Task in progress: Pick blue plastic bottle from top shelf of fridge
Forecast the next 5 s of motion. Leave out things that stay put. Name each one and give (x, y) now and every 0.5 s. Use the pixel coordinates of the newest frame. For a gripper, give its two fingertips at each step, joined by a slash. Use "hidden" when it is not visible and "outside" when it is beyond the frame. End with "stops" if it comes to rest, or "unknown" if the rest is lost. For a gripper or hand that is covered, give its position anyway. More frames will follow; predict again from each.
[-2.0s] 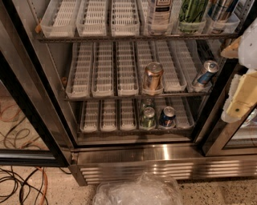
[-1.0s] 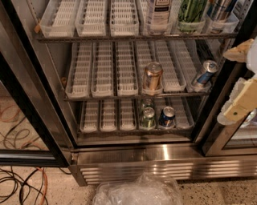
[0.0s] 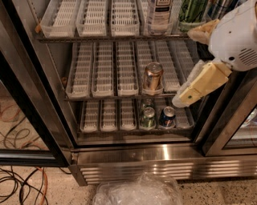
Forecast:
robot gripper with yellow fingers: (175, 103)/(188, 33) (170, 104)/(187, 36) (158, 108)/(184, 43) (124, 101)/(164, 47) (95, 90)/(147, 47) (89, 91)/(147, 62) (86, 92)/(147, 67) (100, 81)/(160, 65) (128, 81)/(186, 72) (138, 80)/(195, 75) (142, 80)/(201, 75)

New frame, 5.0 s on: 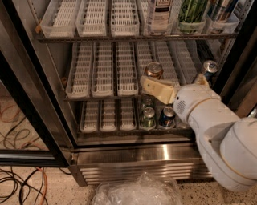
robot gripper with yellow fingers: (142, 80)/(201, 75) (127, 84)/(191, 73) (122, 85)/(188, 72) (119, 85)/(186, 70) (117, 82)/(186, 65) (116, 79)/(187, 59) (120, 71)/(194, 43) (120, 69)/(195, 43) (121, 65)/(195, 42) (120, 65)/(193, 41) (118, 61)/(192, 37)

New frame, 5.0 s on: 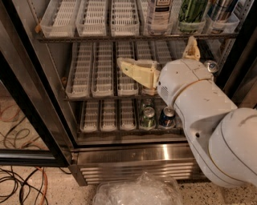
robot gripper with yellow fingers: (118, 61)/(192, 37) (119, 55)/(193, 32) (120, 50)/(194, 29) (123, 47)/(198, 27) (126, 44)/(201, 25) (133, 39)/(197, 24) (150, 30)/(177, 24) (142, 33)/(186, 23) (128, 42)/(204, 24) (126, 37)/(202, 17) (125, 32)/(200, 11)

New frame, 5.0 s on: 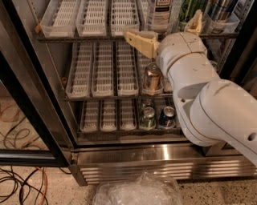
robot gripper with yellow fingers: (125, 32)/(200, 11) (124, 30)/(198, 8) (124, 26)/(199, 8) (129, 22)/(193, 7) (131, 21)/(191, 6) (125, 24)/(191, 7) (121, 26)/(187, 5) (126, 20)/(179, 3) (126, 19)/(180, 3) (128, 15)/(182, 3) (133, 8)/(187, 1)

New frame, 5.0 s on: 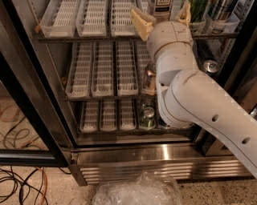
plastic tea bottle with blue and white label: (159, 16) (159, 16) (159, 16) (159, 16) (159, 16) (159, 16) (159, 16) (159, 15) (159, 14) (160, 13) (160, 11)
robot gripper with yellow fingers: (133, 8)/(187, 1) (136, 2)/(185, 0) (137, 0)/(184, 0) (137, 0)/(182, 0) (138, 0)/(181, 0) (141, 0)/(178, 0) (147, 0)/(172, 0) stops

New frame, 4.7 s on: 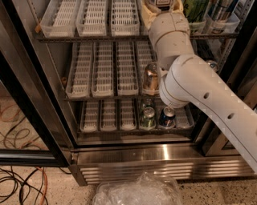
plastic tea bottle with blue and white label: (160, 13) (160, 10) (159, 6) (159, 6) (159, 4) (160, 1) (160, 1) (160, 2) (160, 5) (161, 10) (167, 14)
robot gripper with yellow fingers: (150, 0)/(173, 0) (148, 0)/(173, 0) (147, 0)/(172, 0) (146, 0)/(172, 0) (146, 0)/(173, 0) (146, 0)/(173, 0) (146, 0)/(174, 0) (145, 0)/(175, 0) (143, 0)/(178, 0) (142, 1)/(181, 0) (146, 7)/(185, 0)

